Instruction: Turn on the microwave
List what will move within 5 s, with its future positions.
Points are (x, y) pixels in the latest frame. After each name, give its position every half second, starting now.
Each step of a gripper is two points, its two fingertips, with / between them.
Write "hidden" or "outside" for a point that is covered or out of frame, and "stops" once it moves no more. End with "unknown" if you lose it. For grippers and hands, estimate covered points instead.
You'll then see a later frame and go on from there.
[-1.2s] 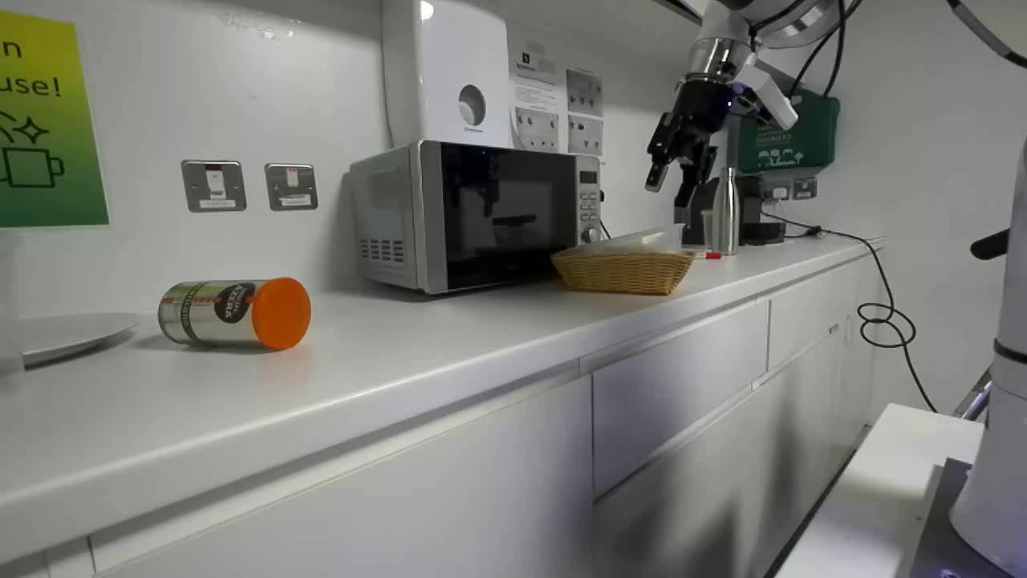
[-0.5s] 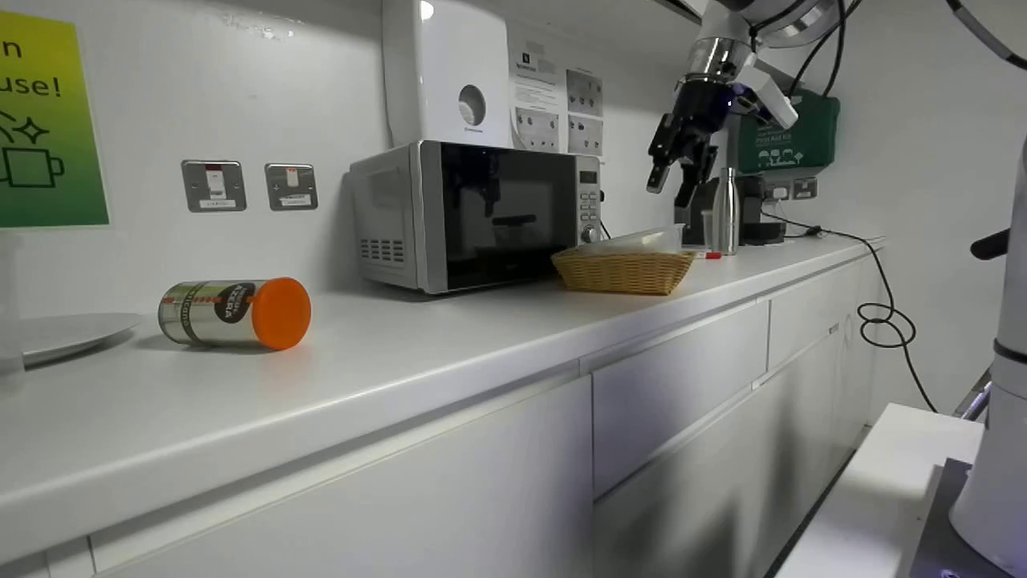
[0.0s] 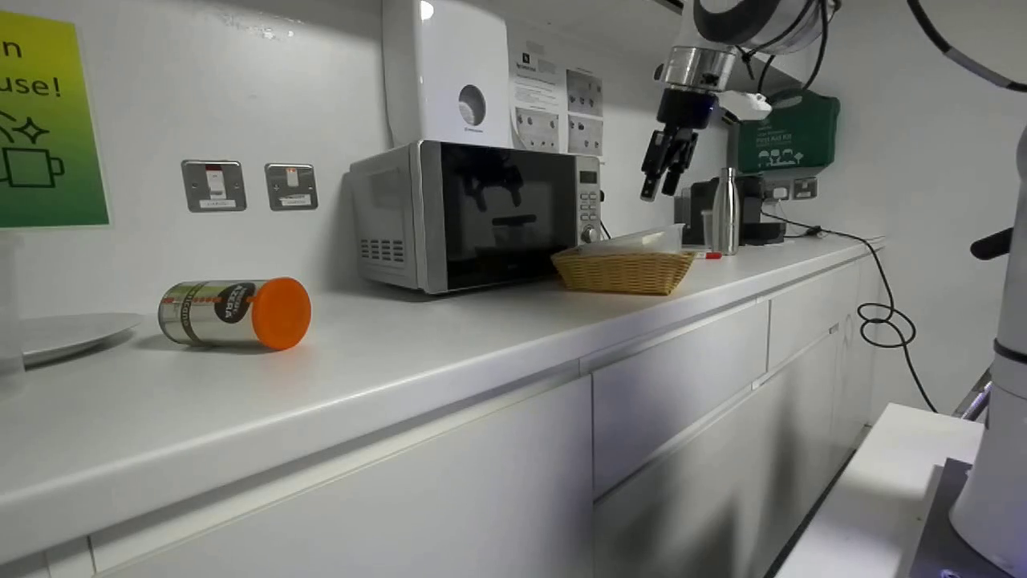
gripper: (666, 194)/(646, 200) (637, 189)/(628, 202) (623, 188)/(622, 190) (613, 191)/(613, 191) (597, 203)/(596, 203) (591, 210)/(591, 210) (591, 212)/(591, 212) (591, 212)/(591, 212) (591, 209)/(590, 209) (586, 210)/(586, 210) (579, 211)/(579, 211)

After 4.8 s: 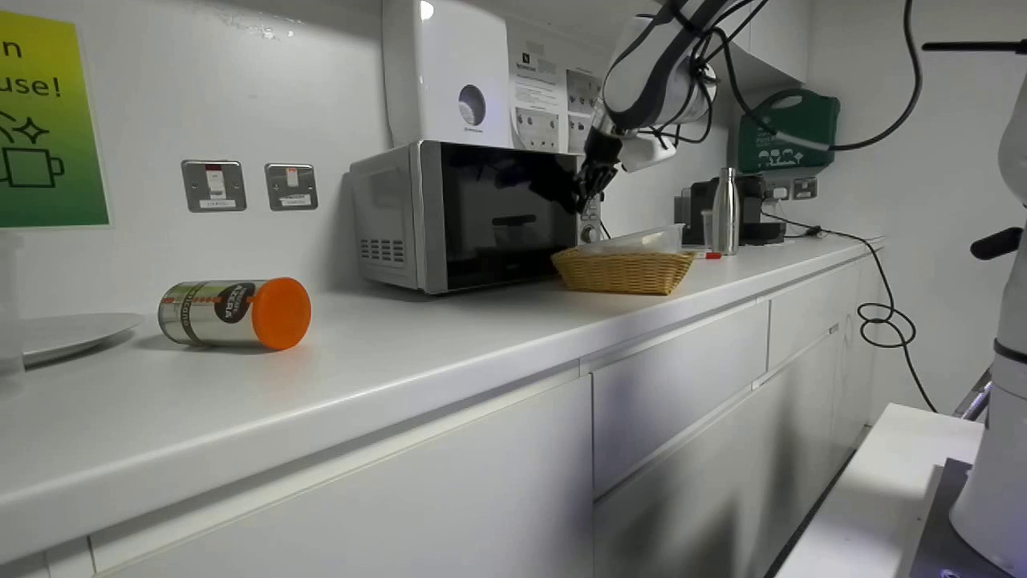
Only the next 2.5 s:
gripper: (579, 211)/(579, 211) (579, 219)/(578, 219) (615, 226)/(614, 226) (631, 209)/(631, 209) (645, 215)/(641, 215) (652, 217)/(635, 215)

